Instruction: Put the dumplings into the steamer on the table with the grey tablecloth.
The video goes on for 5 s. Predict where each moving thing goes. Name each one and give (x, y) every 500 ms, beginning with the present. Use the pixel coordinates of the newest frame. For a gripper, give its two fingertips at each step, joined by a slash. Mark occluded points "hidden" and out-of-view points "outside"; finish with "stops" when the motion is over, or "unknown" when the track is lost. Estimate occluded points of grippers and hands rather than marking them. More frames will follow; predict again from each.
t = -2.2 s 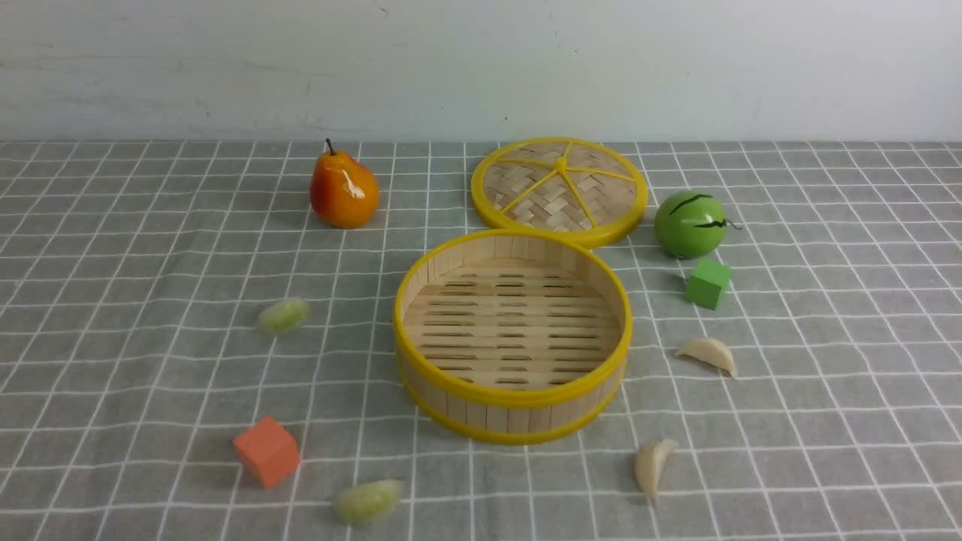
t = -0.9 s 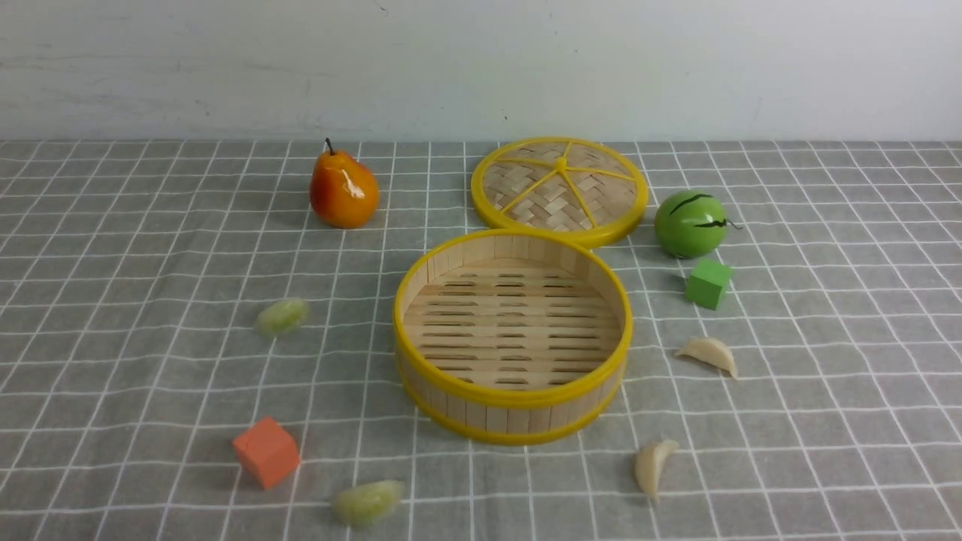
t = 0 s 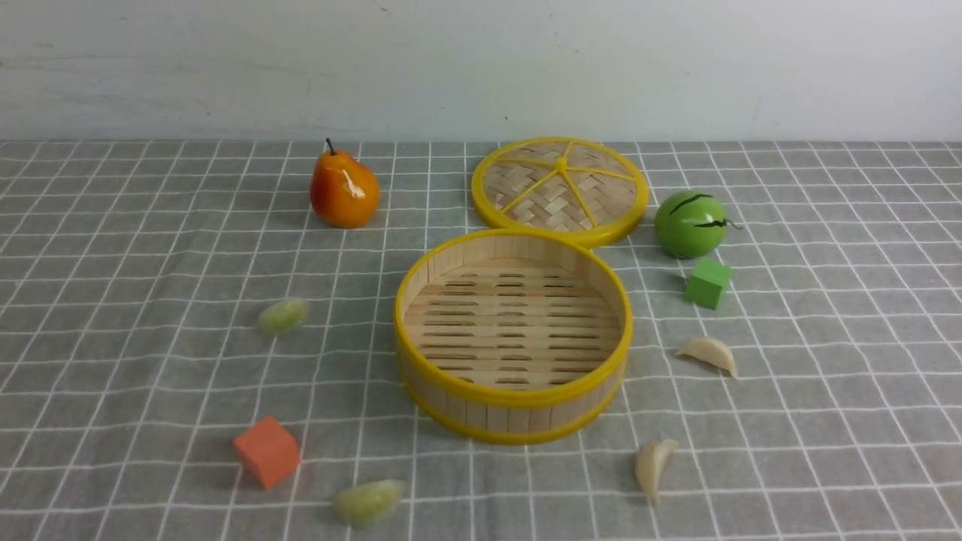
green dumpling: (283, 316) (283, 316) (283, 316) (280, 315) (307, 295) (404, 280) (477, 286) (473, 294) stops
robot's left gripper: outside (171, 213)/(171, 213) (308, 269)/(308, 269) (264, 303)/(305, 316) (291, 313)/(320, 319) (439, 239)/(467, 229) (485, 275)/(514, 275) (443, 230)/(499, 225) (360, 454)/(396, 465) (369, 480)/(403, 494) (379, 487)/(415, 499)
robot's right gripper: outside outside (779, 426)/(781, 425) (770, 429)/(771, 429) (767, 422)/(769, 422) (767, 420)/(769, 419) (761, 418)/(763, 417) (761, 420)/(763, 419) (757, 420)/(760, 418) (747, 414)/(751, 413) (743, 415)/(747, 414)

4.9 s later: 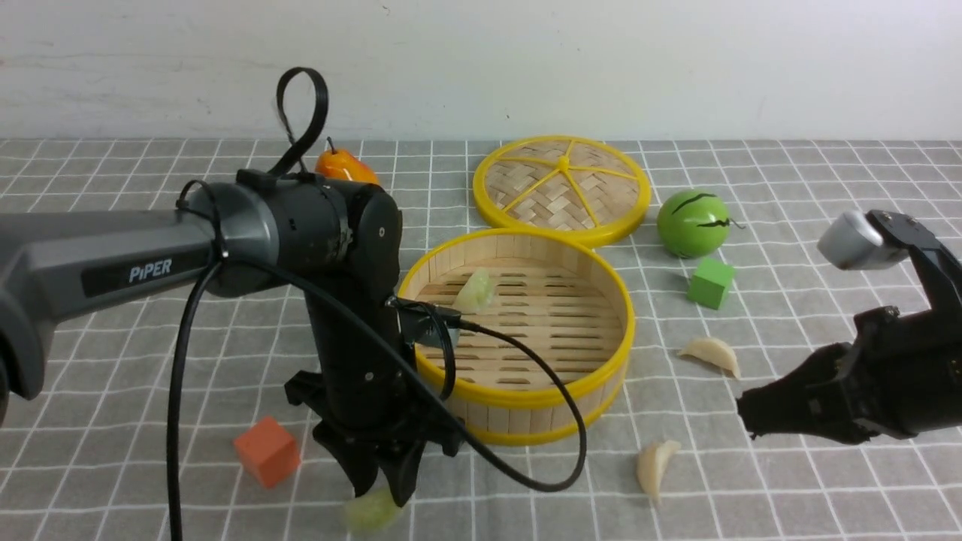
green dumpling: (373, 506) (370, 511) (466, 349) (490, 344) (486, 352) (479, 354) stops
cream dumpling: (709, 355) (709, 355) (709, 355) (709, 355) (709, 355) (709, 355) (714, 356) (720, 357) (680, 262) (561, 266) (537, 296)
robot's left gripper: (378, 487)/(413, 499) (379, 499)/(414, 508) (452, 340)/(471, 341) (501, 313)/(518, 311) (462, 316)/(507, 323) (400, 148)/(419, 152) (169, 439)/(169, 439) (182, 438)/(182, 438) (187, 423)/(187, 424) (193, 426)/(193, 426) (197, 431)/(197, 431)
robot's right gripper: (744, 416)/(747, 415) (741, 416)/(745, 415) (736, 410)/(740, 409) (735, 408)/(739, 407) (725, 399)/(730, 398) (743, 389)/(751, 387) (740, 342)/(771, 326) (686, 353)/(705, 341) (660, 219)/(677, 211) (515, 280)/(534, 266) (516, 211)/(563, 189)

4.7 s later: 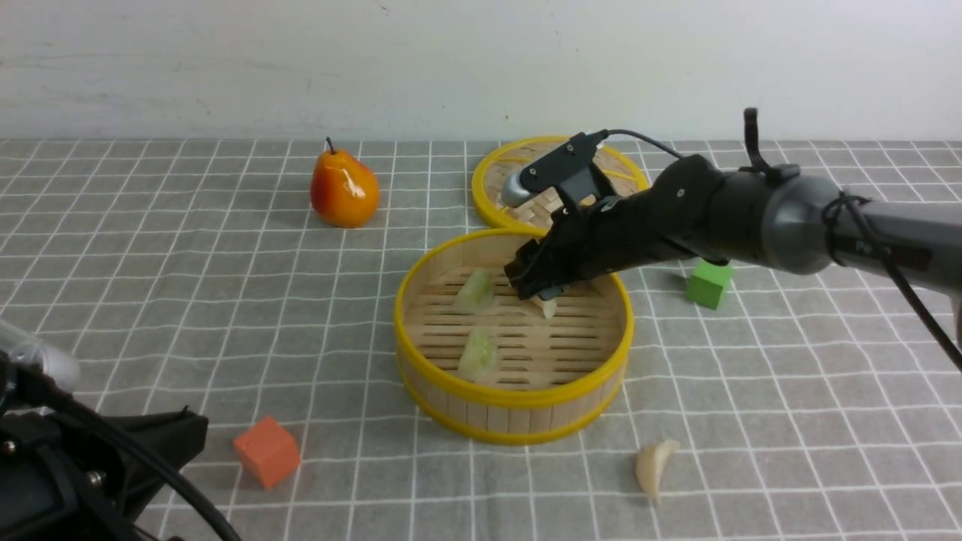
cream dumpling: (654, 467) (654, 467) (657, 470) (665, 461) (594, 399) (539, 355) stops
robot's right gripper: (509, 277)/(544, 253) (614, 256)/(665, 248) (647, 476)/(696, 465) (650, 482)/(670, 477) (542, 295)/(559, 288) (515, 349)/(559, 328) (722, 114)/(735, 105) (949, 253)/(950, 253) (883, 463)/(884, 462) outside outside

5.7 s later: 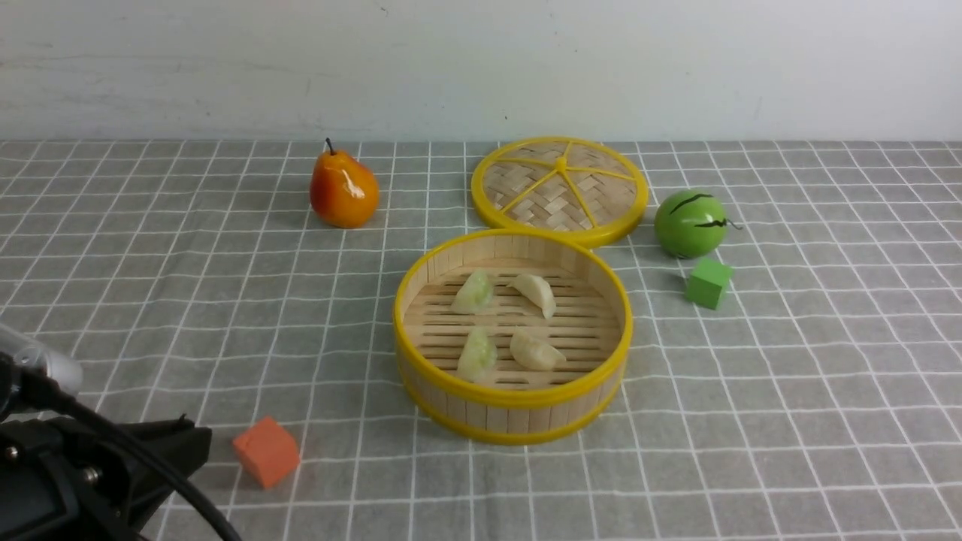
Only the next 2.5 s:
robot's left gripper: (191, 435)/(203, 440) (106, 520)/(119, 527) outside outside outside outside

